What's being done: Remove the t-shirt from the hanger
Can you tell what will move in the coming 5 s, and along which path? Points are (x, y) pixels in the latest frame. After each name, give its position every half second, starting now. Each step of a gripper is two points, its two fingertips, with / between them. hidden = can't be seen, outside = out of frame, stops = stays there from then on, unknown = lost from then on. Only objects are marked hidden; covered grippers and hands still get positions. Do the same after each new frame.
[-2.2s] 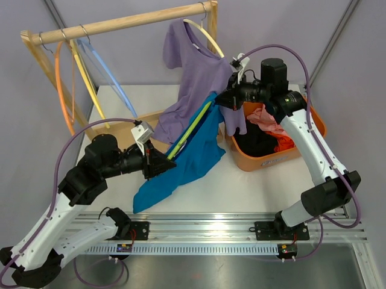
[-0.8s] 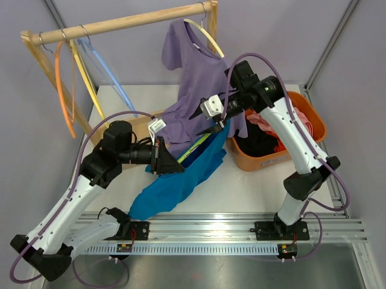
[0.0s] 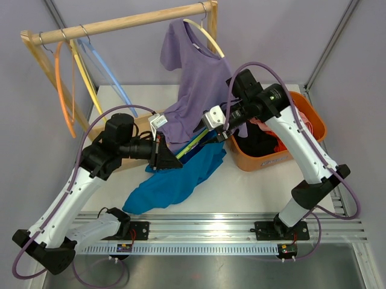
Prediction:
blue t-shirt: (177, 176) (179, 177) (191, 173) (201, 164) (199, 163) (199, 163) (202, 164) (203, 165) (199, 167) (201, 170) (198, 174)
green hanger: (183, 155) (188, 156) (197, 152) (201, 143) (199, 140) (199, 142) (202, 147) (203, 150) (200, 151) (203, 157) (200, 162)
orange hanger: (65, 88) (65, 88) (65, 88) (65, 88) (66, 88) (69, 87) (73, 86) (76, 86) stops
yellow hanger: (88, 81) (88, 81) (88, 81) (88, 81) (89, 81) (91, 79) (92, 76) (93, 74) (92, 76) (91, 79) (90, 80)
robot's left gripper: (182, 164)/(183, 165) (182, 163)/(183, 164) (162, 141)/(174, 148) (159, 150)/(174, 146) (168, 142)/(180, 135) (173, 137)/(174, 136) (172, 130)/(172, 130) (192, 133)/(192, 133) (182, 137)/(195, 138) (169, 143)/(184, 154) (185, 151)/(195, 166)
robot's right gripper: (200, 145)/(193, 133) (194, 147)/(193, 146) (205, 154)/(204, 152) (203, 138)/(204, 137) (201, 137)/(202, 136) (200, 138)/(200, 137) (205, 145)/(206, 143) (201, 145)/(201, 143) (199, 145)/(199, 144) (205, 154)/(205, 152) (206, 158)/(205, 156)

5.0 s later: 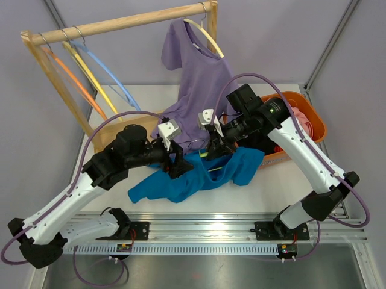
blue t-shirt: (198, 174) (198, 175) (195, 176) (192, 177) (189, 175) (185, 171) (180, 168) (182, 167) (182, 167) (183, 172) (182, 174)
green hanger: (200, 162) (200, 163) (191, 160) (184, 156) (182, 154) (178, 152) (174, 151) (174, 148) (170, 145) (183, 148) (191, 156)
robot's left gripper: (183, 150)/(194, 166) (196, 165)/(196, 166) (187, 172)/(189, 173) (184, 165)/(185, 165) (182, 162)/(184, 162) (178, 166)/(180, 166) (171, 163)/(173, 165) (175, 162)/(176, 163) (171, 160)/(172, 161) (188, 153)/(189, 154) (193, 164)/(194, 166)
robot's right gripper: (206, 158)/(205, 156) (204, 159)/(204, 157) (204, 139)/(207, 121) (205, 139)/(220, 130) (205, 136)/(209, 134) (225, 107)/(225, 107) (218, 116)/(218, 116) (220, 116)/(220, 116) (218, 121)/(218, 121) (228, 152)/(227, 136) (226, 149)/(219, 127)

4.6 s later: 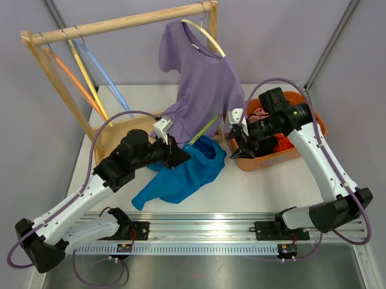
blue t-shirt: (183, 173) (181, 174) (182, 174) (187, 170) (191, 165) (194, 165) (194, 167) stops
green hanger: (185, 149) (192, 158) (204, 155) (217, 150) (230, 144) (231, 144) (234, 147) (237, 148) (235, 147) (232, 145) (225, 143)
robot's left gripper: (190, 155)/(191, 156) (193, 166)/(193, 167) (192, 164)/(193, 165) (172, 140)/(184, 151) (185, 146)/(201, 155) (197, 146)/(199, 147) (174, 154)/(174, 154) (168, 162)/(168, 162) (163, 167)/(163, 167) (158, 166)/(170, 167) (160, 149)/(178, 161)
robot's right gripper: (230, 157)/(227, 139) (222, 150)/(215, 129) (212, 155)/(211, 154) (239, 148)/(239, 146) (236, 145)/(237, 143) (233, 143)/(233, 142) (239, 152)/(239, 150) (243, 147)/(243, 145) (245, 148)/(245, 146) (242, 145)/(243, 144) (235, 142)/(235, 140)

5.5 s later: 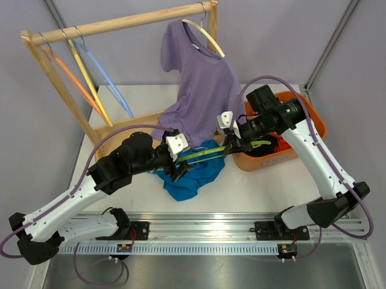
green hanger: (208, 154) (201, 157) (193, 161) (185, 155) (171, 112) (158, 69) (143, 57) (131, 61) (129, 65) (129, 68) (132, 70)
robot's left gripper: (185, 147)/(194, 167) (190, 160)/(190, 162) (173, 164)/(173, 166) (163, 152)/(174, 170) (142, 136)/(162, 155) (142, 151)/(161, 166) (146, 153)/(165, 166) (152, 157)/(170, 169) (165, 164)/(182, 175) (175, 168)/(194, 175) (188, 176)/(189, 176)
robot's right gripper: (222, 153)/(221, 151) (219, 154)/(219, 152) (219, 157)/(216, 148) (223, 152)/(223, 149) (231, 129)/(232, 128) (189, 74)/(191, 72) (164, 67)/(165, 66) (147, 77)/(149, 75) (146, 88)/(161, 71) (191, 118)/(194, 91) (222, 154)/(223, 131)

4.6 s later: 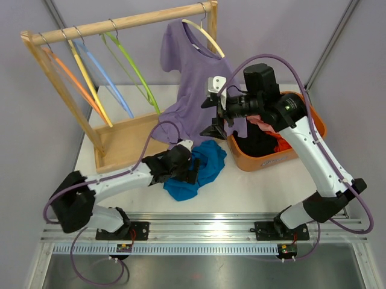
blue t-shirt: (193, 169) (195, 169) (204, 161) (201, 144) (279, 86) (277, 106) (272, 126) stops
robot's left gripper: (177, 172)/(196, 177) (187, 177)/(188, 177) (201, 151)/(202, 152) (205, 126)/(207, 130) (165, 100)/(188, 114) (157, 112)/(180, 125) (164, 120)/(186, 132) (166, 121)/(188, 133) (165, 122)/(187, 133) (164, 125)/(186, 136) (164, 127)/(186, 137)
robot's right gripper: (200, 132)/(202, 107) (228, 168)/(225, 145) (214, 173)/(206, 152) (195, 153)/(194, 150) (265, 93)/(266, 89) (286, 73)/(288, 72) (259, 143)/(265, 142) (268, 111)/(282, 103) (241, 70)/(251, 60) (208, 53)/(220, 45) (211, 50)/(213, 49)

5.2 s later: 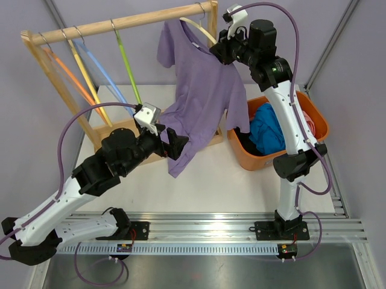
purple t-shirt: (201, 93) (196, 91) (198, 96) (205, 124) (208, 144) (208, 153) (206, 155) (205, 155) (202, 152) (197, 146) (197, 144)
cream hanger: (203, 32) (199, 31) (198, 43) (204, 91) (210, 142) (208, 166) (204, 168) (200, 164) (190, 153) (177, 140) (177, 136)
robot's left gripper: (166, 127)/(187, 137) (164, 127)/(186, 137) (164, 127)/(186, 137) (160, 134)/(182, 141) (161, 155)/(179, 169) (177, 159)/(188, 180) (189, 166)/(194, 178) (191, 172)/(192, 174) (180, 167)/(181, 169) (177, 156)/(178, 156) (178, 152)/(179, 153)
robot's right gripper: (211, 49)/(212, 48) (206, 48)/(208, 46) (208, 52)/(210, 50) (223, 103)/(224, 101) (234, 157)/(234, 155) (229, 168)/(229, 166) (224, 168)/(224, 166) (221, 164)/(220, 162) (206, 135)/(209, 117) (209, 124)/(220, 117) (201, 113)/(205, 112)

